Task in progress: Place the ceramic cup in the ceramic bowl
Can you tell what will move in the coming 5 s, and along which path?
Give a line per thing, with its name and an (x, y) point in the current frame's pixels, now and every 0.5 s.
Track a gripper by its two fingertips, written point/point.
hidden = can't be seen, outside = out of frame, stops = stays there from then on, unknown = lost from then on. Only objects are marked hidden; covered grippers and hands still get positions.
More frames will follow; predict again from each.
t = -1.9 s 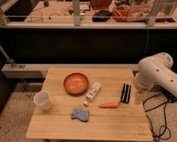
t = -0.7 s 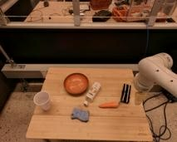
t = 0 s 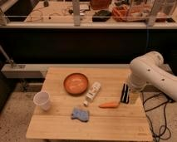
robot's right gripper: (131, 100)/(126, 81) (125, 99)/(118, 80) (114, 98)/(106, 79) (107, 98)/(97, 79) (99, 97)/(87, 80) (91, 96)/(78, 80) (84, 96)/(70, 81) (79, 96)/(64, 82) (74, 96)/(58, 83) (71, 95)/(55, 83) (69, 94)/(52, 83)

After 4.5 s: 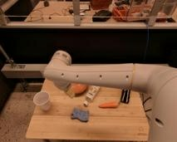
robot's right gripper: (71, 95)/(55, 83) (69, 94)/(52, 83) (67, 94)/(48, 84) (63, 95)/(44, 87) (60, 97)/(40, 90) (58, 99)/(38, 94) (58, 101)/(38, 96) (57, 102)/(38, 98) (58, 103)/(38, 99) stops

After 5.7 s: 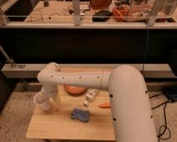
translucent white cup: (43, 101) (43, 101) (44, 101) (51, 96) (54, 91) (59, 86) (63, 84) (67, 82) (72, 80) (77, 77) (80, 75)
orange-brown ceramic bowl: (76, 84) (76, 84) (76, 84) (76, 84) (76, 84) (77, 83) (78, 83) (81, 81) (84, 78) (87, 76) (88, 75)
robot's right gripper: (58, 104)/(39, 100) (55, 104)/(42, 101) (50, 102)/(47, 101) (56, 96)/(54, 95) (60, 91)/(58, 91) (64, 87)/(63, 86) (68, 84)/(67, 83) (73, 82)/(71, 81) (77, 81)/(76, 80) (81, 79)/(79, 78) (86, 76)/(84, 75)

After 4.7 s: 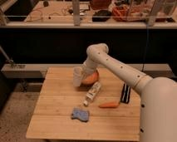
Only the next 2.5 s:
translucent white cup: (78, 77) (81, 74) (85, 72) stops
robot's right gripper: (83, 77)/(82, 76) (86, 75)/(84, 74) (90, 75)/(86, 71) (91, 75)/(87, 70) (91, 74)/(87, 71) (90, 74)/(87, 71)

